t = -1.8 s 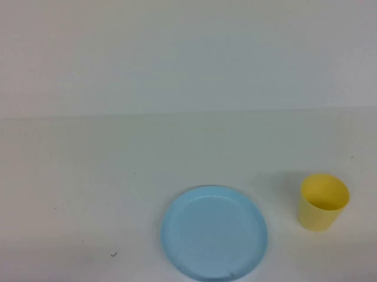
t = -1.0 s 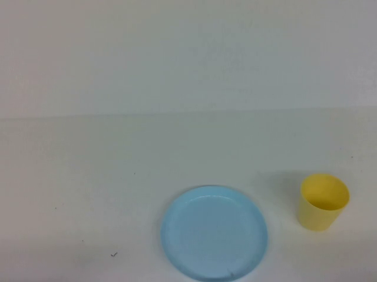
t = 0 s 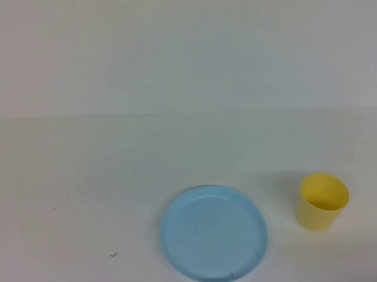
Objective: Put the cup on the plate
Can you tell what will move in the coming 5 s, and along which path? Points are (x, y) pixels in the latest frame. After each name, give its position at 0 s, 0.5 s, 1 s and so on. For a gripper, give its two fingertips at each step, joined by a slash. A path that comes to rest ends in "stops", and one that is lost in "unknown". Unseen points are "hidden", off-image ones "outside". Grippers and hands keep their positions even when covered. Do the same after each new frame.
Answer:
light blue plate: (214, 233) (214, 233) (214, 233) (214, 233) (214, 233) (214, 233) (210, 244) (207, 255) (218, 248) (232, 244) (245, 239)
robot's left gripper: outside outside (101, 145)/(105, 145) (160, 199)/(176, 203) (156, 223)/(172, 227) (157, 226)/(173, 229) (163, 227)/(169, 228) (166, 228)/(166, 228) (175, 219)/(175, 219) (201, 194)/(201, 194) (206, 213)/(206, 213)

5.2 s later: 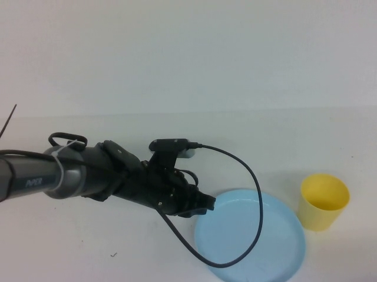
robot's left gripper: (207, 212)/(207, 212) (199, 188)/(210, 190) (193, 61)/(194, 61) (174, 26)/(174, 26) outside outside outside outside outside stops

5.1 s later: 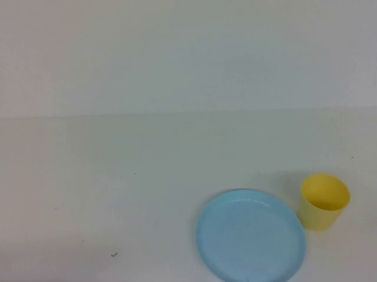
yellow cup: (323, 202) (323, 202) (323, 202) (323, 202) (319, 200) (299, 192) (280, 184) (265, 205) (256, 223) stops
robot's right gripper: outside outside outside (338, 187)/(356, 182) (330, 195)/(348, 190) (342, 190)/(344, 189) (308, 158)/(310, 157) (267, 212)/(268, 212) (262, 218)/(272, 213) (274, 156)/(291, 146) outside

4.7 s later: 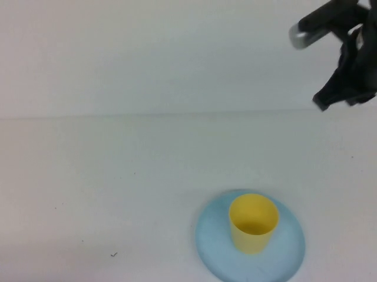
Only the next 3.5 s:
robot's right gripper: (346, 102)/(351, 99) outside outside outside outside outside outside outside

